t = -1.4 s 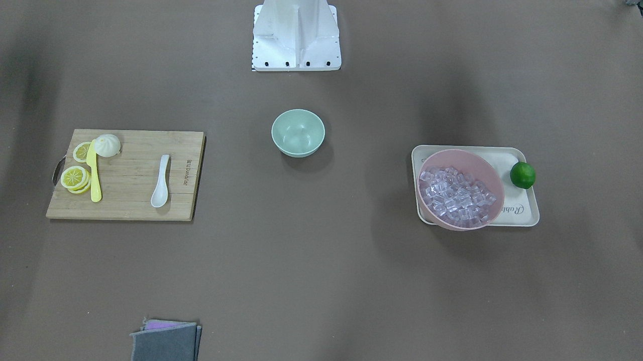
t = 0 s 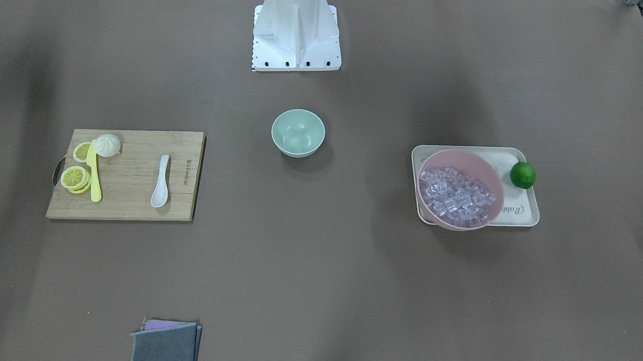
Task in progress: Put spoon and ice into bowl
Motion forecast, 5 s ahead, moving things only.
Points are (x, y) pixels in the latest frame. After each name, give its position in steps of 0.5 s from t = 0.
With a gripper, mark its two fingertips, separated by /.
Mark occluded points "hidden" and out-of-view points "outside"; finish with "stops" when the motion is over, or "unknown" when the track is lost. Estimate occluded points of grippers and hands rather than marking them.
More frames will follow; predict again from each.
robot's left gripper: outside outside outside outside (593, 179)/(550, 159) (507, 184)/(470, 165) (471, 187)/(435, 172) (459, 189)/(431, 178) (458, 191)/(435, 183) (458, 192)/(436, 184) (451, 191)/(441, 187)
robot's right gripper: outside outside outside outside (43, 134)/outside (105, 142)/(60, 152) (126, 145)/(82, 152) stops

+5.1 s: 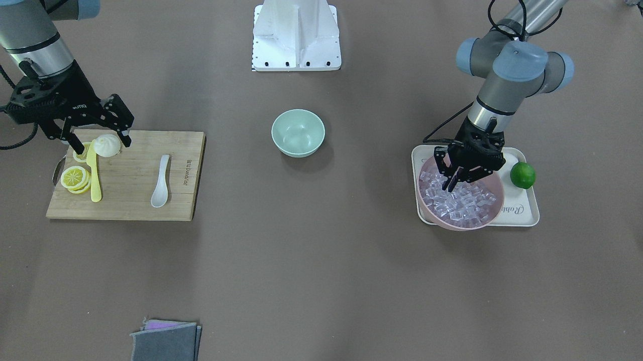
robot's left gripper: (450, 191)/(442, 188) (445, 188)/(444, 188) (458, 190)/(433, 181) (477, 197)/(443, 185) (487, 206)/(452, 197) (483, 212)/(449, 203) (482, 211)/(449, 201) (478, 207)/(446, 197) (472, 207)/(450, 200) (463, 204)/(454, 201) (457, 201)/(457, 201)

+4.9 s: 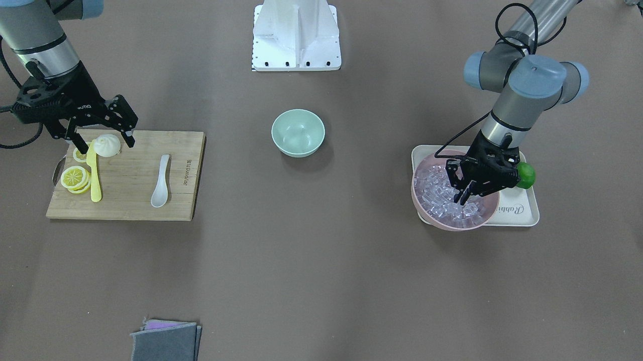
clear ice cube: (464, 194) (464, 194) (464, 194) (464, 194) (464, 194) (464, 194) (460, 190) (442, 173) (411, 161) (366, 153) (321, 145)
robot's left gripper: (459, 202)/(456, 201) (456, 199)/(455, 199) (474, 200)/(446, 190) (485, 198)/(452, 187) (479, 196)/(453, 188) (474, 195)/(454, 189) (467, 193)/(457, 190) (457, 176)/(447, 172) (396, 159)/(386, 156) (328, 138)/(318, 135) (309, 127)/(300, 124)
robot's right gripper: (132, 146)/(88, 152) (132, 145)/(89, 152) (133, 145)/(89, 151) (134, 145)/(91, 151) (135, 145)/(92, 151) (135, 145)/(92, 151) (136, 145)/(92, 151) (138, 145)/(95, 151) (139, 146)/(96, 152) (140, 151)/(97, 155) (146, 161)/(105, 163)

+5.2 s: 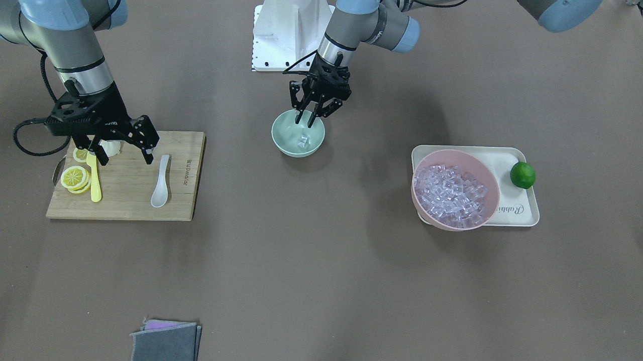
robot's left gripper: (308, 127)/(298, 124) (307, 121)/(286, 113) (346, 127)/(321, 118) (485, 151)/(456, 139) (591, 157)/(556, 142) (606, 156)/(564, 139) stops
robot's right gripper: (149, 163)/(107, 164) (154, 164)/(113, 166) (162, 171)/(121, 171) (168, 167)/(129, 167) (174, 163)/(139, 163) (176, 163)/(153, 163) (173, 164)/(155, 164) (171, 168)/(153, 167) (170, 169)/(155, 168) (166, 170)/(159, 169) (176, 164)/(169, 164)

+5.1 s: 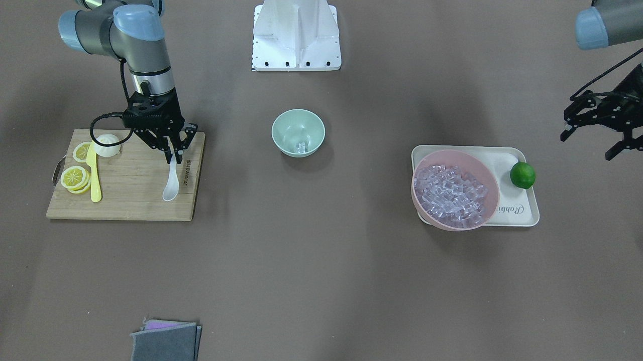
white ceramic spoon: (172, 178) (216, 162) (256, 146) (287, 128) (298, 129) (297, 128) stops
robot's left gripper: (605, 157)/(563, 140) (605, 158)/(563, 141) (604, 159)/(563, 142) (605, 161)/(564, 144) (605, 163)/(565, 147) (608, 163)/(568, 149) outside/(609, 140) outside outside outside outside
robot's right gripper: (179, 163)/(171, 163) (215, 150)/(208, 151) (250, 134)/(244, 137) (276, 117)/(271, 120) (296, 110)/(280, 117) (282, 131)/(247, 143) (183, 184)/(137, 192) (36, 201)/outside outside outside outside

